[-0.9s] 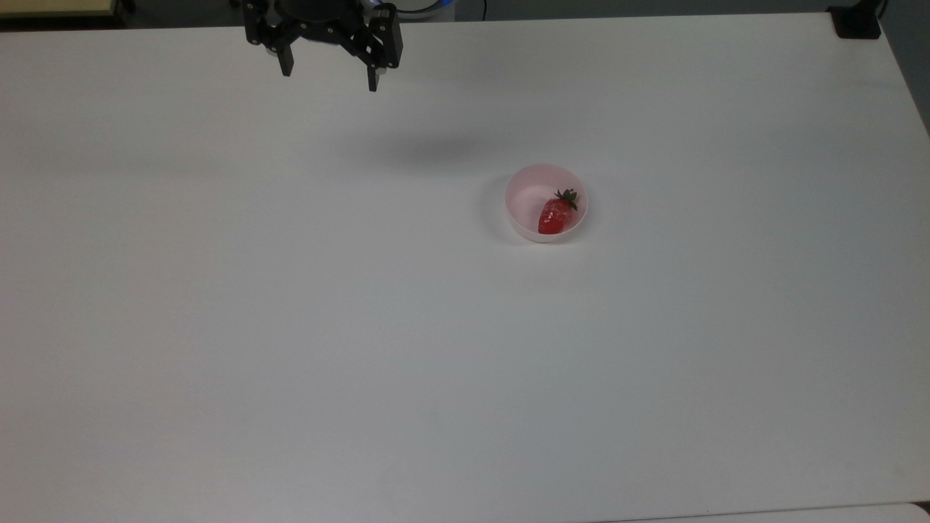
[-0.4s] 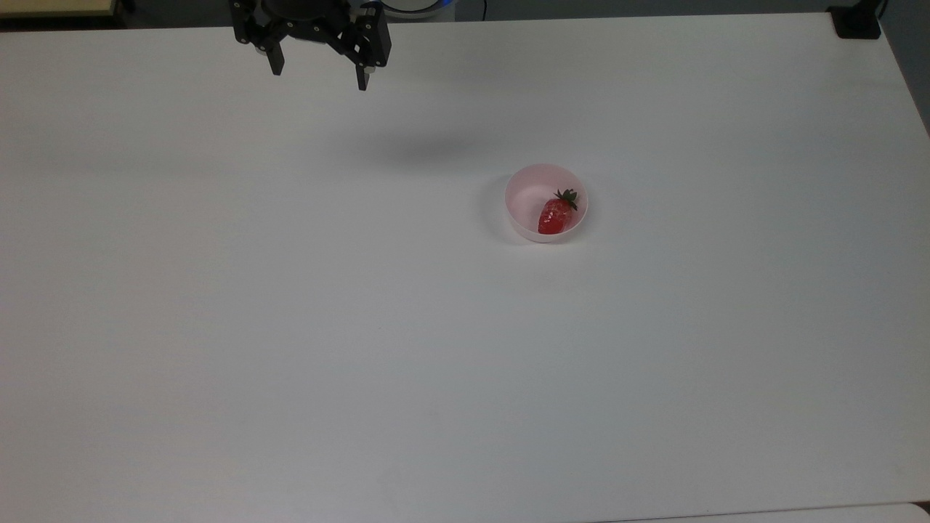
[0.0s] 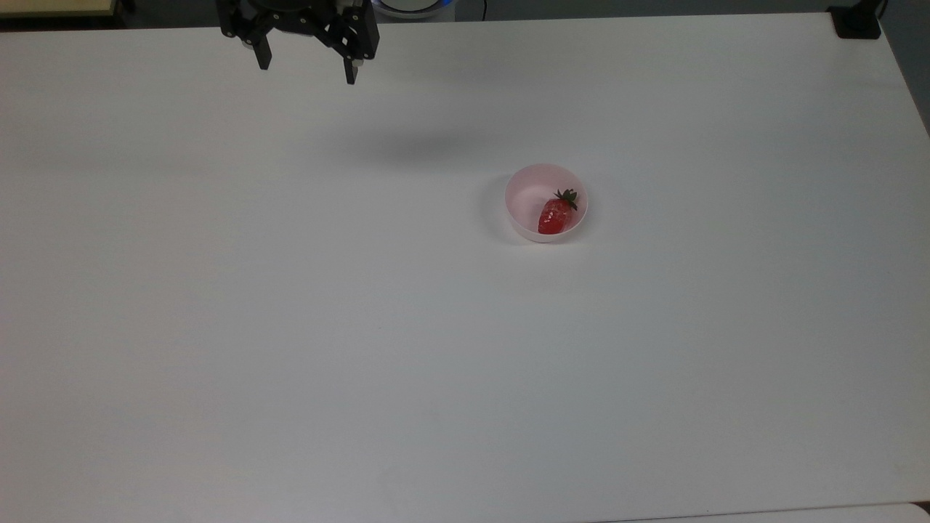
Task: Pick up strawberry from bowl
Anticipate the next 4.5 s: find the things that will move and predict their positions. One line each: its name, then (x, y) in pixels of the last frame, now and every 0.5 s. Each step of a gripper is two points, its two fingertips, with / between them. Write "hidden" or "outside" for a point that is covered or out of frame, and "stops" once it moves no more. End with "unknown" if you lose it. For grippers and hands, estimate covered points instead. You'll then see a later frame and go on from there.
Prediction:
red strawberry: (558, 214) (558, 214) (558, 214) (558, 214) (558, 214) (557, 218) (550, 214) (526, 194) (415, 166) (357, 183)
black robot gripper: (264, 68)/(350, 83) (297, 62)/(382, 65) (406, 100)/(480, 93) (486, 188)/(544, 187) (512, 208)/(568, 209) (525, 220)/(573, 220) (534, 216)/(563, 217) (509, 190)/(539, 192) (402, 160)/(429, 162) (344, 180)/(373, 180)

